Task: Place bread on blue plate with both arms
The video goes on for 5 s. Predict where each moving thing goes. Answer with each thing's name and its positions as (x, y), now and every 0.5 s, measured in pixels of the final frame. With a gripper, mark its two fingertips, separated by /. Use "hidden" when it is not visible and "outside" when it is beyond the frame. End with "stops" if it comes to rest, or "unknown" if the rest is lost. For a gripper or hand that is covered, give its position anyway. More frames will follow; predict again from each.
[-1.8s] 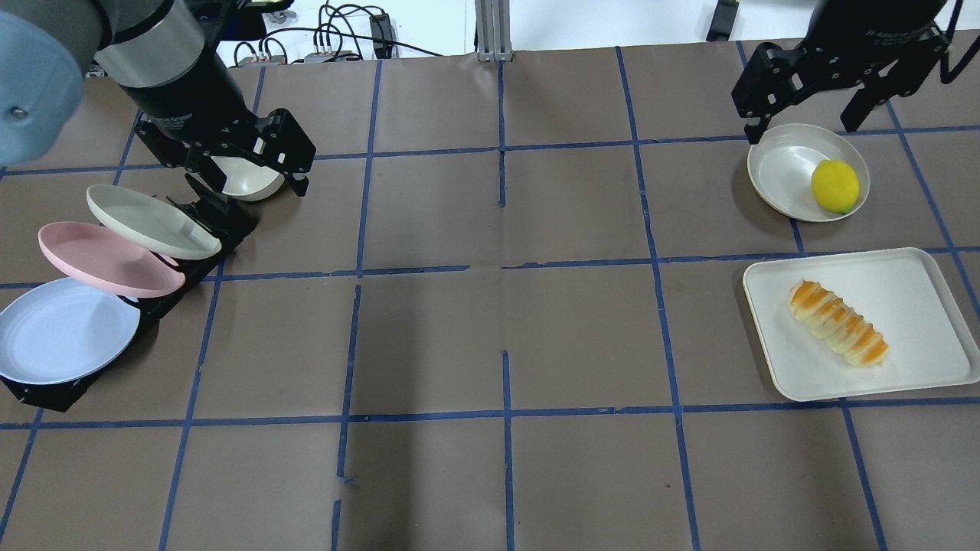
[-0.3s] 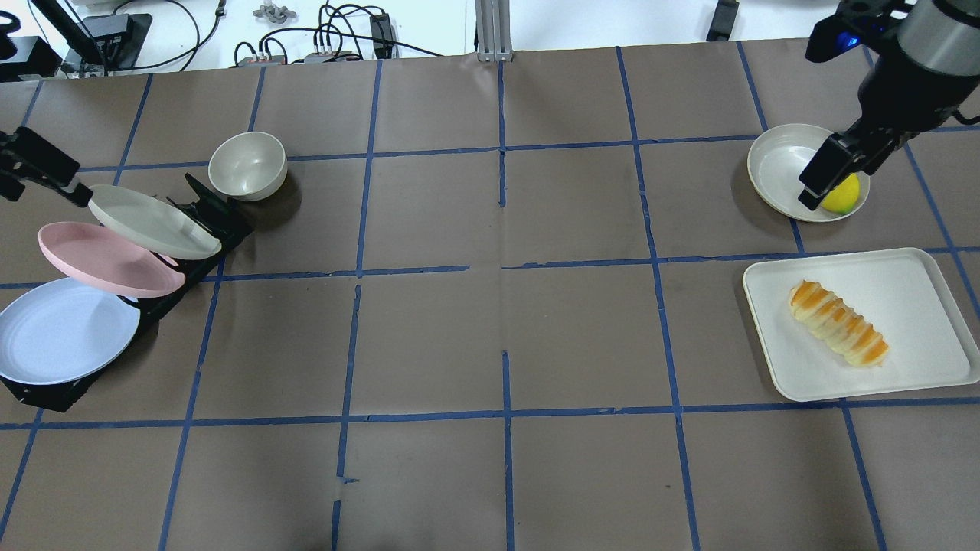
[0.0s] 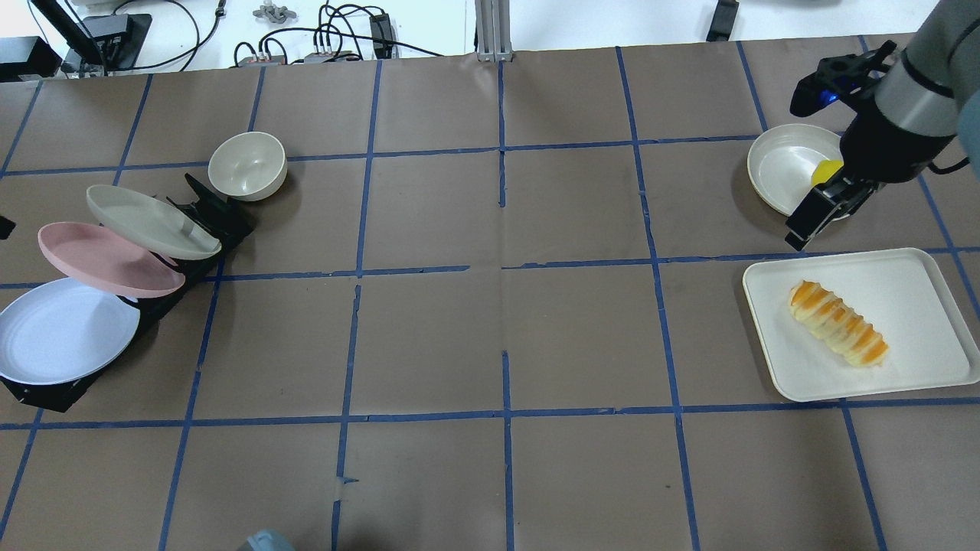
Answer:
blue plate: (64, 331) (64, 331) (64, 331) (64, 331) (64, 331) (64, 331) (63, 332) (36, 332) (14, 325) (34, 307) (171, 263)
striped bread roll: (838, 321) (838, 321) (838, 321) (838, 321) (838, 321) (838, 321) (838, 321) (838, 324) (840, 322) (855, 307) (905, 250)
robot's left gripper: outside/(10, 231) outside outside outside (4, 295)/(23, 298) (22, 303)/(38, 305) (37, 309)/(40, 310) (3, 302)/(4, 302) outside outside (86, 210)/(91, 210)
robot's right gripper: (794, 242)/(843, 209) (801, 282)/(850, 253) (808, 311)/(857, 285) (803, 315)/(851, 291) (802, 314)/(846, 289) (797, 308)/(840, 282) (793, 307)/(834, 282) (791, 313)/(829, 291) (798, 315)/(810, 307) (813, 300)/(818, 296) (853, 251)/(859, 247)

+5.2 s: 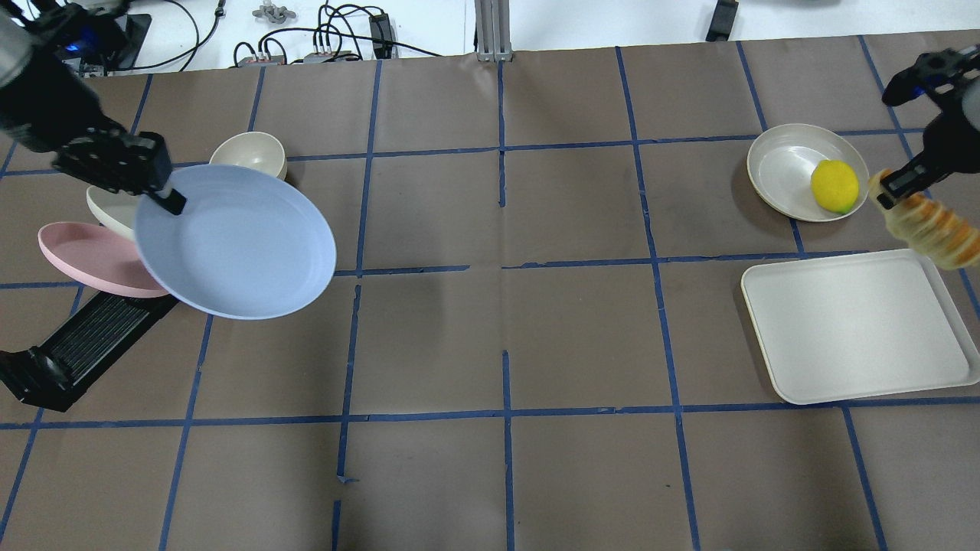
blue plate: (236, 242) (324, 247) (413, 253) (491, 258) (512, 265) (511, 278) stops
striped bread roll: (928, 223) (904, 208) (879, 192) (839, 181) (716, 193) (649, 206) (607, 223) (569, 243) (532, 262) (519, 268) (512, 271)
robot's left gripper: (174, 210)/(180, 209) (318, 237)/(323, 236) (400, 250)/(405, 249) (436, 246)/(440, 245) (462, 243)/(467, 242) (447, 245)/(485, 236) (386, 241)/(441, 240) (291, 186)/(346, 197) (220, 158)/(283, 175) (201, 147)/(268, 167) (213, 140)/(279, 157)
robot's right gripper: (883, 205)/(890, 201) (878, 144)/(886, 142) (827, 144)/(836, 143) (807, 148)/(816, 147) (699, 160)/(707, 159) (619, 177)/(627, 176) (567, 203)/(574, 202) (529, 230)/(536, 229) (508, 237)/(514, 236) (506, 241)/(512, 240) (489, 245)/(517, 242)

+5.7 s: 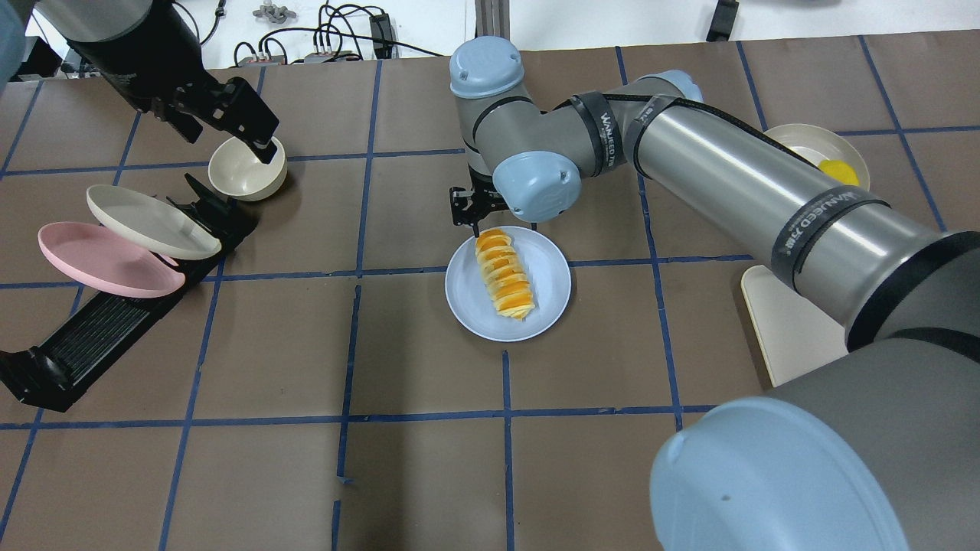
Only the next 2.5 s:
robot's left gripper: (201, 138)/(270, 156) (196, 146)/(264, 167) (202, 155)/(278, 165) (206, 167)/(285, 165) stops
robot's right gripper: (481, 231)/(531, 226) (520, 168)/(580, 162) (597, 86)/(667, 83) (659, 56)/(739, 46) (691, 115)/(776, 108) (693, 157)/(779, 152)

